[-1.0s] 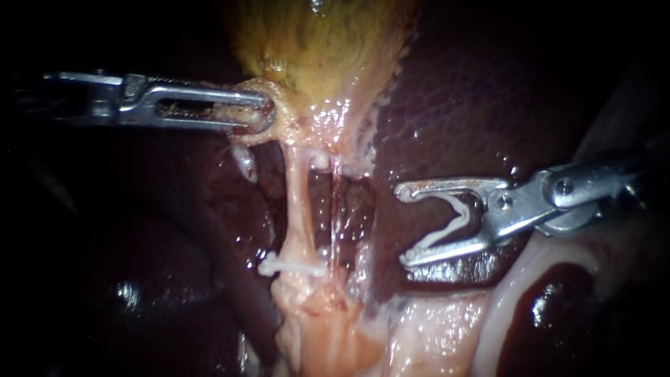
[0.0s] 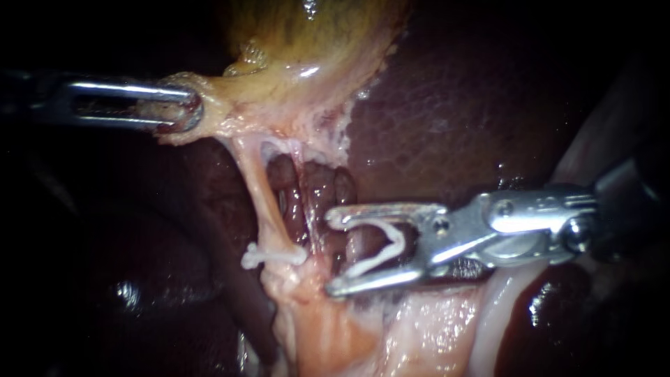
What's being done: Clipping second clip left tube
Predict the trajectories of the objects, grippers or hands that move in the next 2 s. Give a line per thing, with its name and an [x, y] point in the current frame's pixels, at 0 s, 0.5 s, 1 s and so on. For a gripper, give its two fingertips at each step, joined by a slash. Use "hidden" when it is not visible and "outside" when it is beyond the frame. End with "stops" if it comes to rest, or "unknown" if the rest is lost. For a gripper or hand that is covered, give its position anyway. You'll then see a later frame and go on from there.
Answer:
white plastic clip: [373, 248] [330, 234] [276, 237] [269, 277] [263, 287]
right gripper: [327, 217]/[328, 290] [290, 206]/[285, 269] [240, 210]/[236, 278] [227, 251]/[227, 318] [220, 276]/[221, 302]

